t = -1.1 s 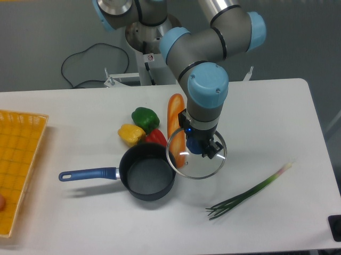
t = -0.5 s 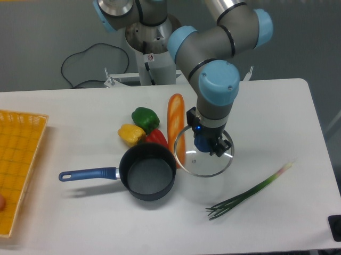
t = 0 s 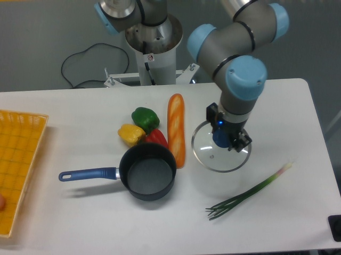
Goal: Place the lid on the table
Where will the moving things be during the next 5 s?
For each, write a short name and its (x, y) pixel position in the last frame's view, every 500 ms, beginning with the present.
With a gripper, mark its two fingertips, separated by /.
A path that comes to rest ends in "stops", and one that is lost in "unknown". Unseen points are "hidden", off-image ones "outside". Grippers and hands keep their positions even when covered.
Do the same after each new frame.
glass lid with blue knob: (221, 146) (234, 140) (247, 134) (255, 132) (255, 135) (253, 137) (253, 139) (252, 140) (252, 142) stops
gripper: (227, 144)/(220, 136) (242, 140)/(234, 132) (254, 132)/(246, 125) (262, 130)/(255, 123) (261, 134)/(254, 127) (260, 136)/(252, 129) (258, 137)/(251, 130) (259, 140)/(252, 133) stops

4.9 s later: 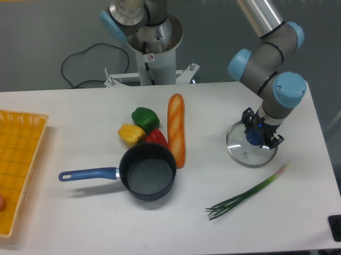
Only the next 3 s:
gripper: (258, 142)/(251, 135) (258, 143)/(251, 136) (260, 144)/(249, 134) (262, 145)/(247, 131) (266, 147)/(246, 129) (273, 144)/(252, 126) (285, 141)/(262, 123)

